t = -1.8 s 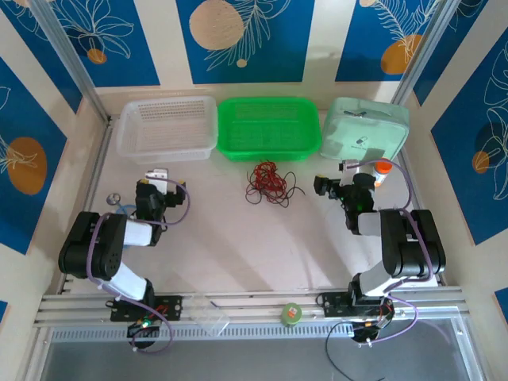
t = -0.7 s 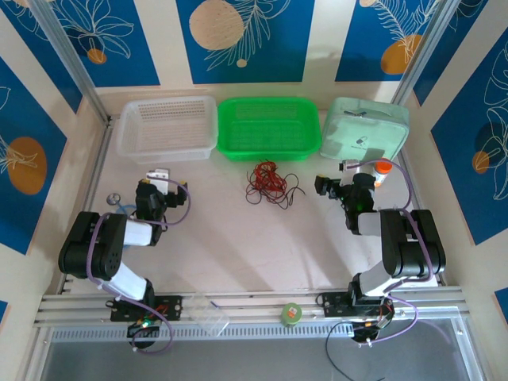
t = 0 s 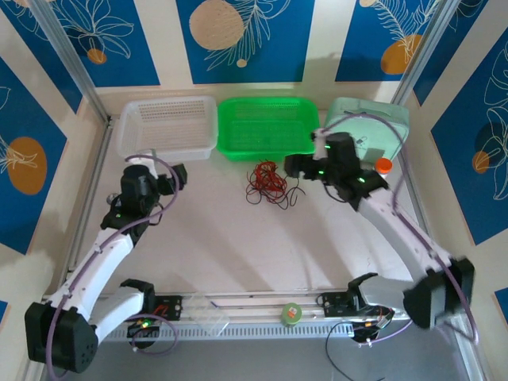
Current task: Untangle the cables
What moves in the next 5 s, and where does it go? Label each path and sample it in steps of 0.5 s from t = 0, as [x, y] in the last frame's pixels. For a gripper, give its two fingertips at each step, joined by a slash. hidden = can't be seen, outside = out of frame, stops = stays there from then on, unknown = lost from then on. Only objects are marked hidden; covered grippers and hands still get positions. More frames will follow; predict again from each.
red cable: [268, 178] [268, 178] [260, 191] [247, 206] [248, 211] [252, 212] [253, 212] [254, 211] [254, 213] [257, 214] [258, 218]
red cable: [266, 179] [266, 179] [258, 193] [244, 209] [244, 215] [246, 216] [243, 216] [240, 216] [241, 217] [241, 216] [237, 218]
red cable: [269, 181] [269, 181] [262, 194] [249, 211] [251, 216] [254, 218] [255, 217] [256, 217] [256, 218] [261, 221] [263, 227]
short black cable: [265, 194] [265, 194] [257, 204] [243, 224] [240, 228] [240, 231] [235, 234] [230, 236] [228, 236] [223, 231] [214, 231]
long black cable: [277, 188] [278, 189] [268, 200] [256, 217] [254, 221] [255, 221] [253, 217] stops
robot's left gripper: [150, 172]/[178, 166] [178, 194]/[206, 193] [178, 202]/[205, 200] [184, 206]/[212, 206] [221, 220]/[243, 222] [225, 218]/[237, 219] [225, 214]/[225, 214] [201, 207]/[217, 208] [207, 211]/[226, 211] [219, 207]/[223, 207] [185, 206]/[191, 205]
robot's right gripper: [290, 161]/[314, 160] [263, 187]/[280, 186] [268, 195]/[268, 195] [247, 211]/[258, 212] [252, 202]/[273, 202] [257, 202]/[272, 202] [278, 212]/[281, 212] [277, 209]/[293, 211] [254, 206]/[273, 206] [282, 218]/[282, 218] [285, 231]/[286, 232]

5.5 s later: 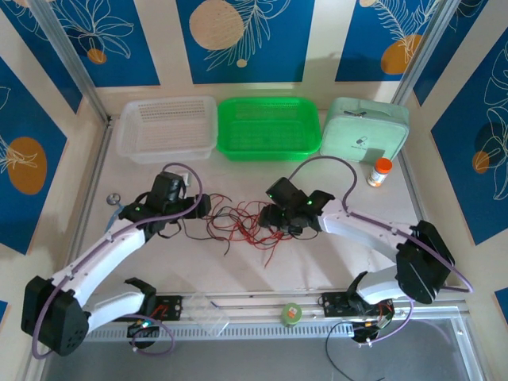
red cable: [259, 222] [264, 221] [269, 219] [270, 221] [270, 221] [270, 221] [270, 221] [270, 221] [269, 217] [270, 201] [309, 163]
red cable: [264, 233] [269, 231] [274, 229] [277, 232] [278, 233] [278, 233] [278, 233] [278, 233] [277, 232] [278, 224] [283, 219]
short black cable: [205, 232] [205, 232] [205, 232] [194, 229] [191, 228] stops
long black cable: [250, 220] [254, 219] [259, 218] [258, 216] [258, 214] [259, 214] [259, 214] [259, 213] [258, 212] [256, 211] [254, 210]
robot's left gripper: [185, 203]/[207, 202] [218, 228]/[238, 227] [222, 222]/[238, 223] [184, 217]/[202, 216] [198, 205]/[219, 206] [195, 224]/[214, 223] [189, 225]/[207, 222] [189, 225]/[206, 222] [190, 225]/[197, 223] [191, 224]/[193, 223] [191, 224]/[193, 223]
robot's right gripper: [266, 222]/[285, 226] [273, 211]/[293, 207] [285, 220]/[291, 219] [302, 233]/[307, 234] [271, 207]/[288, 209] [262, 205]/[273, 206] [249, 195]/[261, 193] [259, 204]/[268, 196] [263, 196]/[263, 196] [282, 171]/[282, 171] [339, 136]/[339, 136]

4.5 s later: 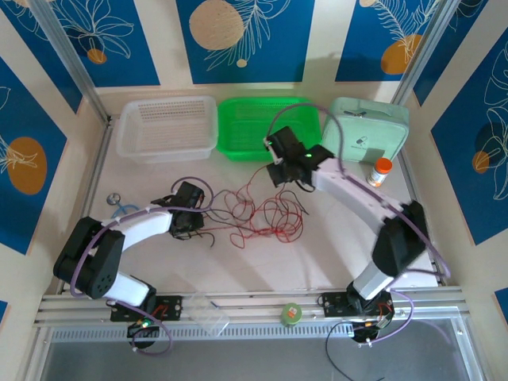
red cable: [270, 201] [309, 163] [333, 133] [357, 102] [374, 78] [359, 86] [320, 86] [306, 44] [277, 75] [267, 84] [276, 67]
robot's left gripper: [191, 224]/[193, 223] [191, 224]/[193, 223] [191, 224]/[193, 223] [191, 223]/[193, 223] [183, 225]/[193, 223] [189, 188]/[215, 189] [197, 197]/[221, 201] [194, 205]/[217, 208] [193, 209]/[216, 212] stops
robot's right gripper: [282, 170]/[282, 170] [340, 135]/[340, 135] [369, 106]/[369, 106] [423, 38]/[423, 38] outside [401, 26]/[401, 26] [342, 23]/[342, 23] outside [286, 8]/[286, 8] [273, 28]/[273, 28] outside

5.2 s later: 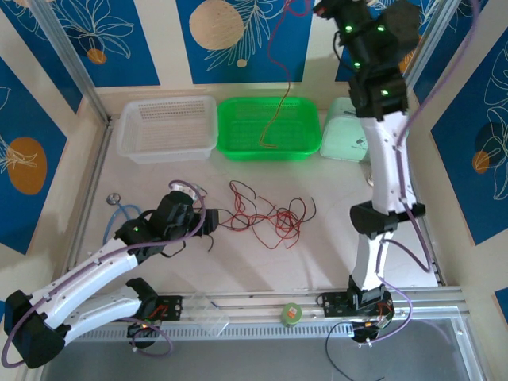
red cable: [281, 60] [288, 47] [295, 34] [280, 97] [268, 113] [270, 131] stops
red cable: [222, 212] [222, 212] [222, 212] [222, 212] [222, 212] [222, 212] [222, 212] [222, 212] [222, 212] [222, 206] [222, 190]
robot's left gripper: [192, 213]/[214, 214] [192, 214]/[214, 216] [192, 215]/[214, 216] [192, 215]/[214, 216] [192, 215]/[214, 216] [192, 211]/[215, 212] [185, 214]/[209, 212] [193, 211]/[208, 209] [192, 203]/[205, 203] [194, 193]/[194, 193] [203, 148]/[203, 148]
robot's right gripper: outside outside outside [285, 56]/[285, 56] [266, 85]/[266, 85] [271, 130]/[275, 129] [266, 127]/[287, 123] [278, 154]/[300, 152] [284, 192]/[304, 194] [288, 193]/[302, 195] [282, 188]/[293, 192]

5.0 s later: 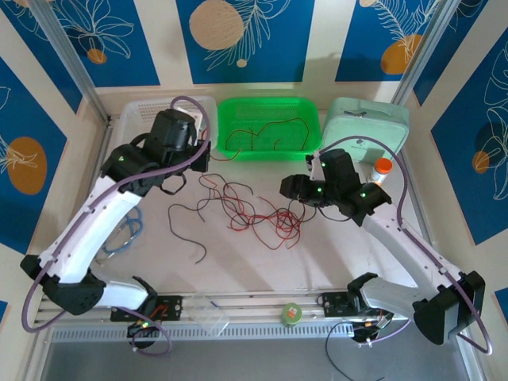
red cable: [222, 190] [223, 159] [210, 131] [209, 124] [207, 118] [229, 129] [256, 143] [264, 151] [255, 151] [260, 151] [253, 144]
red cable: [280, 225] [280, 224] [279, 227] [279, 227] [279, 227] [278, 223] [272, 217] [268, 224] [272, 228] [269, 226] [267, 223]
long black cable: [254, 206] [254, 209] [254, 213] [254, 213] [255, 212] [263, 208] [270, 200] [277, 215] [277, 218] [276, 218] [273, 213]
robot's left gripper: [203, 148]/[203, 148] [212, 112]/[212, 112] [191, 71]/[191, 71] [194, 51]/[194, 51] [176, 53]/[176, 53] [192, 107]/[193, 107] [238, 145]/[238, 145] [258, 154]/[259, 155] [256, 152]/[259, 155] [258, 147]/[259, 147] [248, 125]/[249, 126]
robot's right gripper: [281, 188]/[293, 192] [264, 196]/[277, 198] [250, 207]/[266, 202] [228, 206]/[245, 196] [230, 177]/[230, 176] [258, 127]/[259, 127] [273, 99]/[274, 99] [259, 120]/[260, 119] [258, 131]/[259, 131] [260, 136]/[261, 136] [269, 189]/[289, 181]

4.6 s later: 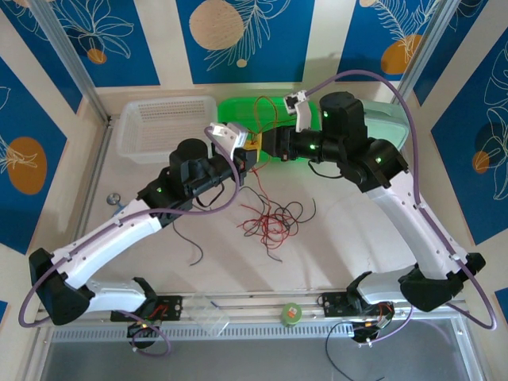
red cable: [261, 151] [251, 143] [242, 135] [232, 127] [222, 115] [213, 104] [224, 103] [250, 109] [259, 120] [257, 134] [255, 132]
red cable: [268, 226] [266, 223] [265, 219] [263, 216] [273, 218] [283, 220] stops
long black cable: [276, 217] [273, 212] [269, 206] [266, 200] [275, 200] [284, 199] stops
robot's left gripper: [258, 146]/[259, 147] [247, 122]/[247, 123] [245, 125]/[245, 125] [224, 99]/[224, 99] [190, 92]/[191, 93] [185, 92]/[186, 92] [248, 72]/[249, 72] [263, 68]/[263, 68] [257, 114]/[259, 114] [247, 124]/[267, 126] [201, 127]/[232, 129]
robot's right gripper: [258, 139]/[264, 138] [267, 198]/[287, 190] [254, 204]/[269, 192] [271, 203]/[271, 203] [312, 209]/[313, 209] [314, 214]/[331, 221] [306, 205]/[332, 213] [303, 214]/[329, 220] [302, 213]/[329, 219] [301, 212]/[329, 217] [291, 214]/[319, 217]

